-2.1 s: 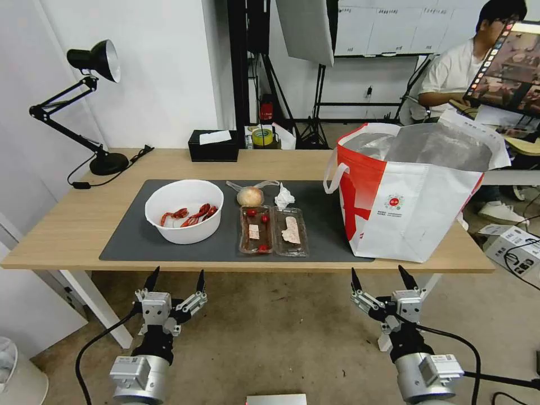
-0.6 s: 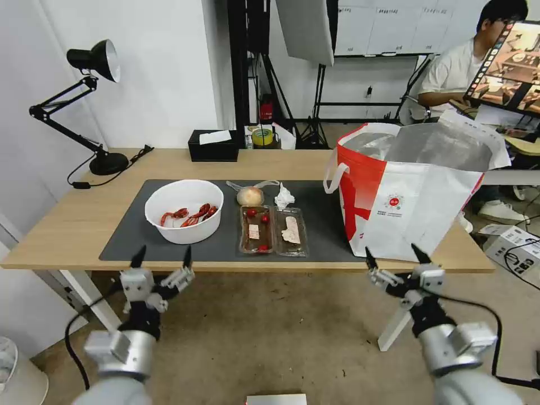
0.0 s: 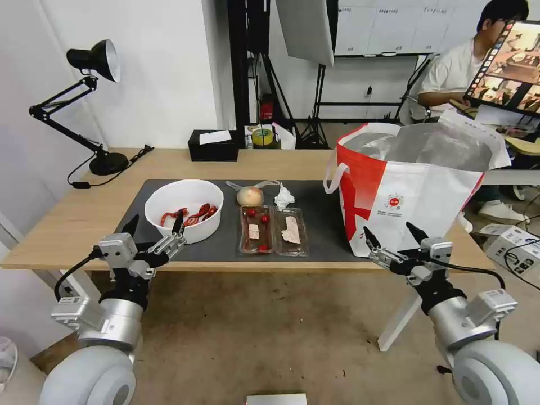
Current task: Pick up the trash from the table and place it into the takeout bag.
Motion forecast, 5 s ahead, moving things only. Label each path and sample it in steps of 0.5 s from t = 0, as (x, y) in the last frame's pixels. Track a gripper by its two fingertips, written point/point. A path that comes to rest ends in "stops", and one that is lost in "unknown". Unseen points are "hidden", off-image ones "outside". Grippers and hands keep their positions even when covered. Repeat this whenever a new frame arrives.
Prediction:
robot's left gripper: (137, 218)/(182, 214) (139, 224)/(185, 219) (145, 235)/(190, 231) (148, 247)/(191, 244) (148, 252)/(192, 249) (148, 253)/(191, 251) (148, 255)/(191, 253) (145, 256)/(188, 253) (143, 257)/(187, 255) (136, 260)/(181, 258) (134, 260)/(179, 258)
robot's right gripper: (407, 226)/(365, 230) (397, 232)/(357, 234) (389, 238)/(351, 240) (375, 248)/(338, 249) (366, 253)/(330, 256) (355, 256)/(322, 256) (336, 245)/(325, 225) (320, 255)/(320, 226) (315, 259)/(316, 230) (304, 263)/(304, 233) (294, 264)/(294, 234)

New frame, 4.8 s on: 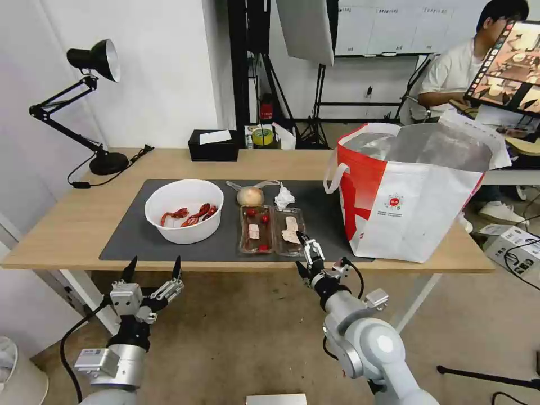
robot's right gripper: (296, 263)/(296, 233) (290, 262)/(290, 232) (278, 259)/(279, 230) (274, 257)/(274, 228) (275, 256)/(275, 227) (279, 254)/(279, 225) (280, 254)/(279, 226) (281, 252)/(279, 225) (282, 249)/(279, 222) (284, 247)/(281, 220) (291, 237)/(288, 210)

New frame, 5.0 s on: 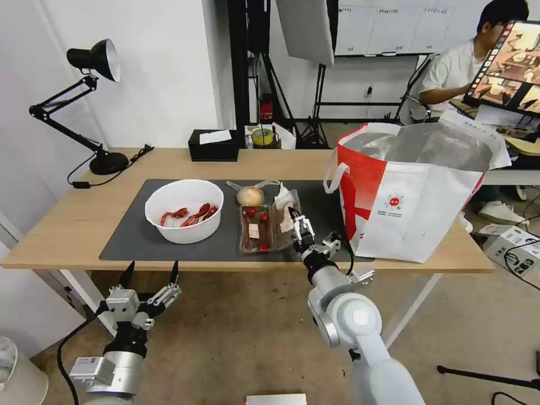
clear plastic clamshell box: (269, 224) (267, 223) (257, 227) stops
robot's left gripper: (133, 265)/(178, 263) (133, 264)/(178, 262) (131, 264)/(176, 262) (131, 263)/(176, 262) (132, 263)/(177, 261) (132, 258)/(177, 257) (133, 257)/(178, 256) (135, 256)/(180, 256) (135, 256)/(180, 256) (135, 255)/(181, 255) (143, 249)/(186, 249)
robot's right gripper: (291, 237)/(288, 210) (293, 227)/(290, 199) (269, 226)/(258, 197) (267, 231)/(254, 203) (275, 209)/(256, 188) (262, 177)/(250, 183) (250, 200)/(250, 201) (250, 208)/(250, 208) (252, 211)/(252, 211) (252, 212)/(252, 212) (255, 199)/(255, 199)

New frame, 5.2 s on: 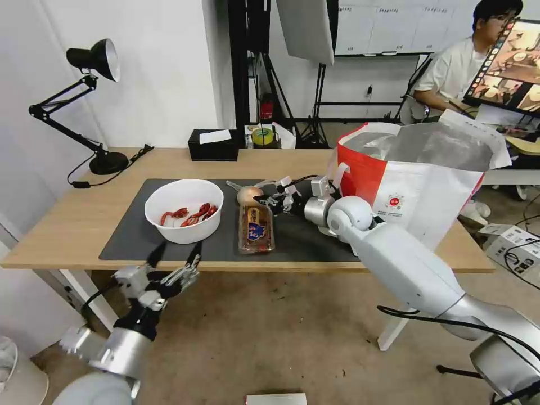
robot's left gripper: (169, 244)/(203, 242) (210, 243)/(228, 229) (216, 236)/(233, 222) (223, 237)/(243, 225) (229, 236)/(250, 224) (230, 235)/(251, 223) (232, 236)/(254, 225) (231, 236)/(253, 225) (231, 236)/(253, 225) (227, 237)/(250, 228) (225, 241)/(249, 232)
robot's right gripper: (256, 199)/(256, 199) (249, 201)/(249, 201) (246, 199)/(246, 199) (248, 196)/(248, 196) (250, 197)/(250, 197) (249, 199)/(249, 199) (249, 202)/(248, 202) (249, 208)/(248, 208) stops

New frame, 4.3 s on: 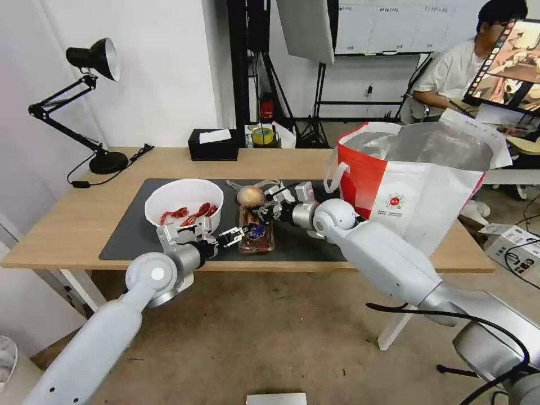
robot's left gripper: (229, 237)/(252, 226) (225, 239)/(250, 230) (225, 242)/(249, 234) (225, 240)/(250, 233) (219, 239)/(244, 231) (213, 239)/(240, 234) (228, 240)/(252, 232) (234, 240)/(256, 233) (241, 237)/(250, 234) (244, 235)/(244, 235) (242, 235)/(242, 235)
robot's right gripper: (249, 210)/(249, 210) (249, 210)/(249, 210) (249, 210)/(248, 210) (249, 210)/(249, 210) (249, 210)/(249, 210) (248, 209)/(248, 209) (248, 209)/(248, 209) (249, 209)/(249, 209) (248, 209)/(248, 209) (249, 207)/(248, 207) (262, 192)/(262, 192)

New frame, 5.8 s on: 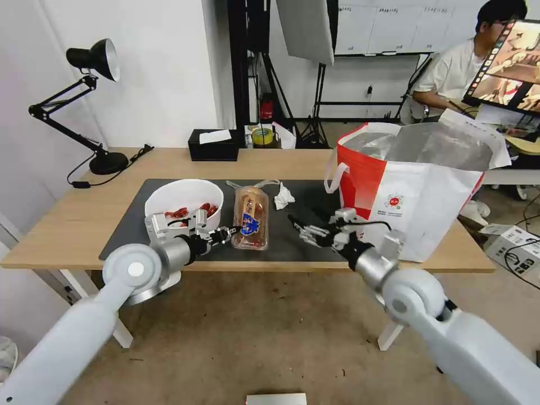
clear plastic clamshell box: (251, 219) (259, 179) (287, 127) (346, 105) (390, 100) (400, 118) hidden hidden hidden hidden hidden
robot's left gripper: (240, 228)/(241, 228) (244, 192)/(244, 192) (273, 134)/(273, 134) (334, 110)/(334, 110) (379, 110)/(379, 110) (394, 132)/(397, 132) (380, 125)/(407, 124) (324, 114)/(364, 115) (264, 147)/(296, 155) (205, 181)/(239, 195) (152, 224)/(192, 233)
robot's right gripper: (311, 209)/(288, 216) (345, 215)/(312, 226) (384, 245)/(346, 253) (386, 267)/(348, 272) (379, 276)/(341, 281) (377, 279)/(339, 284) (376, 279)/(338, 284) (370, 274)/(333, 281) (364, 272)/(327, 280) stops

